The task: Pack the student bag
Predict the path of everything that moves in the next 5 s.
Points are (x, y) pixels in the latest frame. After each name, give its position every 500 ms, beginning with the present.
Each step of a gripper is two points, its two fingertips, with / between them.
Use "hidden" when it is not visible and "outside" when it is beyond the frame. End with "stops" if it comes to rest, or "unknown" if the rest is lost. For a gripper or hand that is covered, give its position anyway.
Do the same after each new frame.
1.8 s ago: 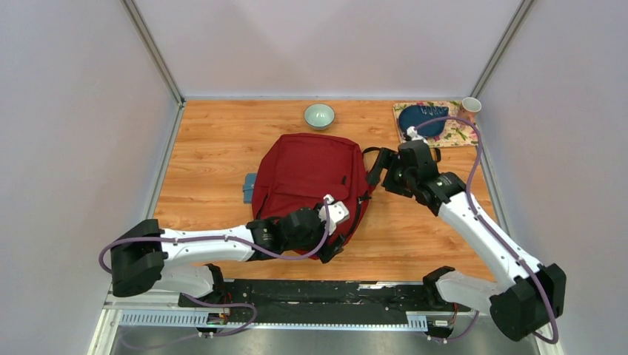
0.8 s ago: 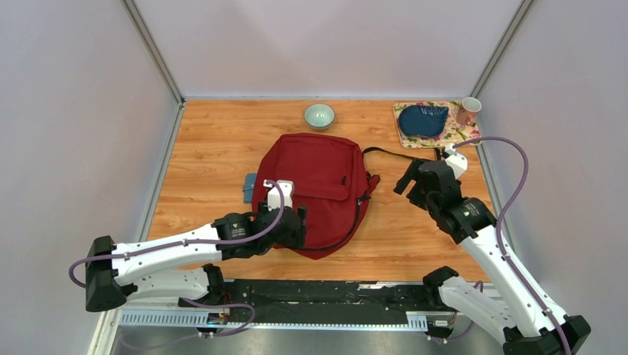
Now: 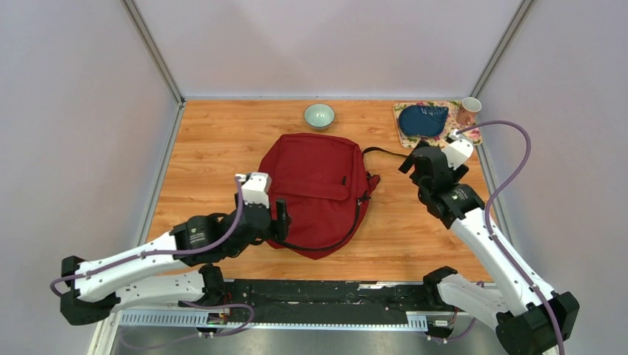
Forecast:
robot's left gripper: (267, 213)/(291, 218) (258, 194)/(284, 201) (236, 188)/(260, 186) (237, 201)/(258, 195) (250, 205)/(270, 200) (252, 202)/(272, 198) (270, 185)/(290, 184) (313, 170)/(332, 172) (339, 175)/(357, 181) (343, 184)/(357, 190) (344, 185)/(352, 190)
robot's right gripper: (411, 161)/(437, 177) (379, 163)/(404, 173) (367, 175)/(391, 182) (360, 207)/(382, 214) (347, 212)/(362, 219) (359, 219)/(359, 219) (361, 218)/(378, 224) (353, 219)/(369, 227) (355, 221)/(368, 231) stops

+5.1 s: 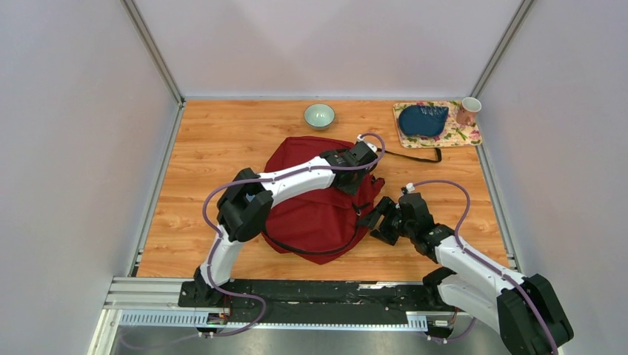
robot's left gripper: (345, 187)/(351, 190) (349, 189)/(349, 189) (348, 186)/(348, 186) (348, 184)/(348, 184) (348, 184)/(348, 184) (348, 184)/(348, 184) (348, 183)/(348, 183) (336, 184)/(336, 184) (274, 186)/(281, 186) (255, 198)/(275, 197) (253, 201)/(274, 200)
robot's right gripper: (358, 222)/(370, 232) (359, 223)/(371, 233) (366, 220)/(378, 229) (359, 207)/(370, 214) (349, 199)/(355, 202) (347, 198)/(353, 201) (348, 196)/(351, 198) (353, 196)/(353, 196) (360, 199)/(362, 201) (364, 200)/(376, 207) (361, 195)/(373, 201)

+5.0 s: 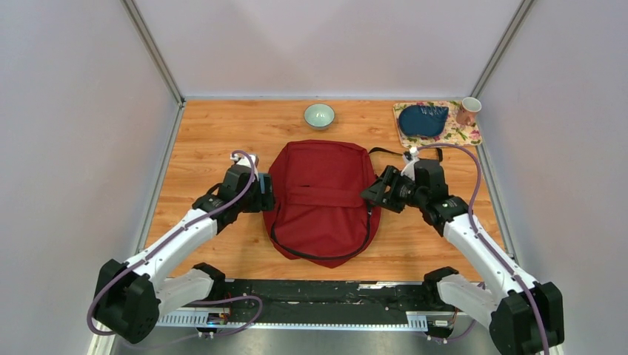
blue wallet: (256, 188) (256, 188) (256, 188) (258, 194) (260, 200) (258, 205) (256, 210) stops
robot's left gripper: (253, 201)/(274, 200) (237, 208)/(257, 200) (242, 192)/(261, 182) (247, 189)/(258, 184) (251, 206)/(251, 206) (232, 230)/(248, 222) (226, 229)/(245, 221) (221, 232)/(241, 223) (222, 232)/(243, 224) (230, 234)/(250, 226) (235, 231)/(254, 224)
robot's right gripper: (360, 194)/(371, 200) (348, 220)/(360, 218) (351, 221)/(364, 220) (355, 221)/(368, 220) (352, 220)/(366, 220) (344, 222)/(357, 222) (288, 222)/(304, 218) (245, 206)/(260, 204) (263, 216)/(278, 215) (262, 212)/(277, 211) (259, 212)/(271, 211)

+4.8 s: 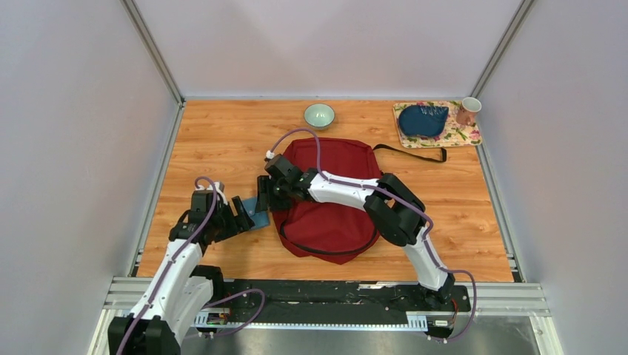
blue wallet: (255, 213) (255, 213) (255, 212) (255, 212) (254, 216) (260, 208) (286, 196) (284, 199) (282, 201) (281, 204) (284, 208)
robot's left gripper: (234, 231)/(253, 224) (241, 229)/(257, 222) (250, 226)/(252, 225) (250, 226)/(250, 226) (245, 229)/(254, 225) (218, 194)/(239, 190) (247, 187)/(262, 184) (268, 192)/(275, 190) (275, 195)/(278, 195) (276, 194)/(276, 194) (279, 199)/(279, 199)
robot's right gripper: (258, 209)/(271, 208) (258, 212)/(269, 211) (264, 211)/(266, 211) (260, 210)/(266, 211) (264, 213)/(264, 213) (267, 203)/(267, 203) (300, 200)/(300, 200) (303, 203)/(303, 203) (291, 204)/(291, 204) (290, 204)/(293, 204) (301, 191)/(312, 192)

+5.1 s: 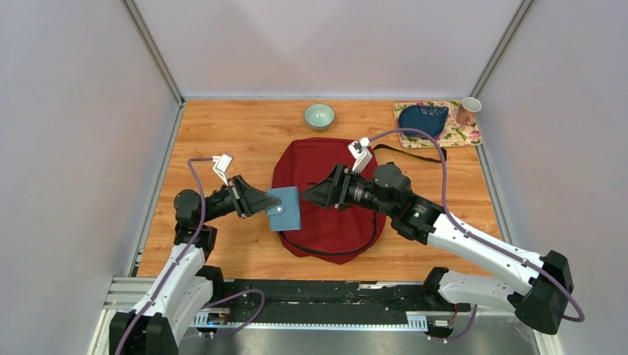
blue wallet: (285, 209) (288, 218) (296, 213) (299, 205) (300, 205) (300, 204) (301, 204) (355, 188) (380, 194) (386, 196) (384, 199)
robot's left gripper: (280, 199)/(280, 199) (286, 208)/(286, 208) (286, 201)/(288, 205) (287, 199)/(289, 203) (289, 205)/(289, 205) (290, 204)/(290, 204) (291, 203)/(292, 205) (283, 188)/(295, 190) (300, 160)/(315, 170) (303, 171)/(316, 186) (303, 186)/(315, 202)
robot's right gripper: (301, 194)/(313, 194) (297, 208)/(299, 207) (304, 203)/(304, 203) (308, 197)/(309, 197) (307, 197)/(307, 197) (301, 202)/(311, 202) (306, 207)/(306, 207) (358, 193)/(358, 193) (383, 199)/(383, 199) (387, 203)/(387, 203) (385, 206)/(385, 206)

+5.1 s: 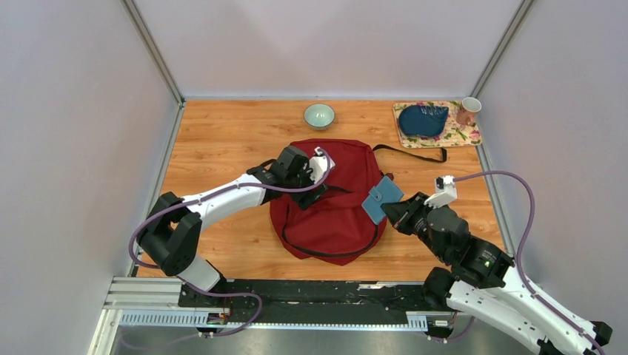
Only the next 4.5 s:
blue wallet: (383, 200) (380, 201) (379, 202) (375, 204) (369, 205) (340, 201) (330, 206) (325, 213) (322, 204) (324, 198)
robot's left gripper: (304, 186)/(316, 203) (305, 185)/(312, 192) (308, 174)/(314, 179) (316, 174)/(316, 174) (312, 180)/(312, 180) (314, 187)/(314, 187) (314, 189)/(314, 189) (314, 186)/(314, 186) (310, 191)/(310, 191) (312, 193)/(312, 193)
robot's right gripper: (384, 206)/(384, 206) (382, 207)/(382, 207) (380, 209)/(380, 209) (379, 209)/(379, 209) (371, 210)/(371, 210) (346, 206)/(346, 206) (333, 206)/(333, 206) (328, 216)/(328, 216) (325, 203)/(325, 203) (330, 195)/(330, 195)

